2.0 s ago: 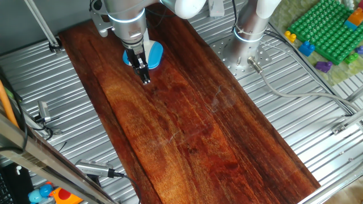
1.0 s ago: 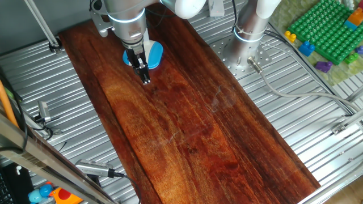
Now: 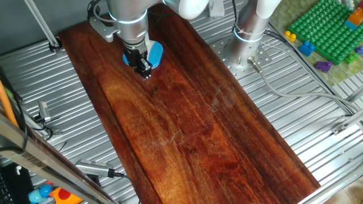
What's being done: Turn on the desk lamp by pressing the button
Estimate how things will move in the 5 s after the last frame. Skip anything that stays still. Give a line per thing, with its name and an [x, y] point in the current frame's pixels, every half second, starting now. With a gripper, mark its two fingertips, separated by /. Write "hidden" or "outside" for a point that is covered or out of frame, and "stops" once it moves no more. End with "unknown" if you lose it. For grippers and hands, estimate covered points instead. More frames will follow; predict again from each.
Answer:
black two-finger robot gripper: [145, 79]/[150, 76] [145, 79]/[150, 76] [145, 79]/[150, 76] [145, 79]/[150, 76] [143, 77]/[147, 74] [142, 76]/[147, 73] [142, 76]/[146, 73] [141, 76]/[146, 73] [140, 74]/[144, 71] stops

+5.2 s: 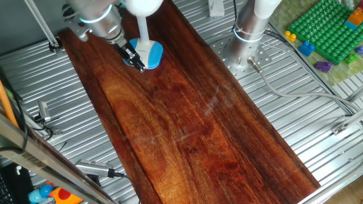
black two-finger robot gripper: [141, 73]/[144, 70] [141, 72]/[144, 69] [145, 70]/[149, 67] [148, 68]/[152, 65] [147, 70]/[151, 67] [148, 71]/[150, 68] [150, 73]/[153, 70] [152, 72]/[155, 69] [152, 72]/[155, 69] [152, 70]/[155, 68] [151, 67]/[154, 64]

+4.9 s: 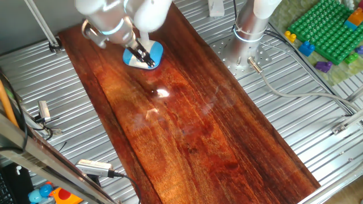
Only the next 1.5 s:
black two-finger robot gripper: [152, 67]/[155, 65] [146, 66]/[149, 63] [136, 74]/[140, 71] [127, 81]/[131, 79]

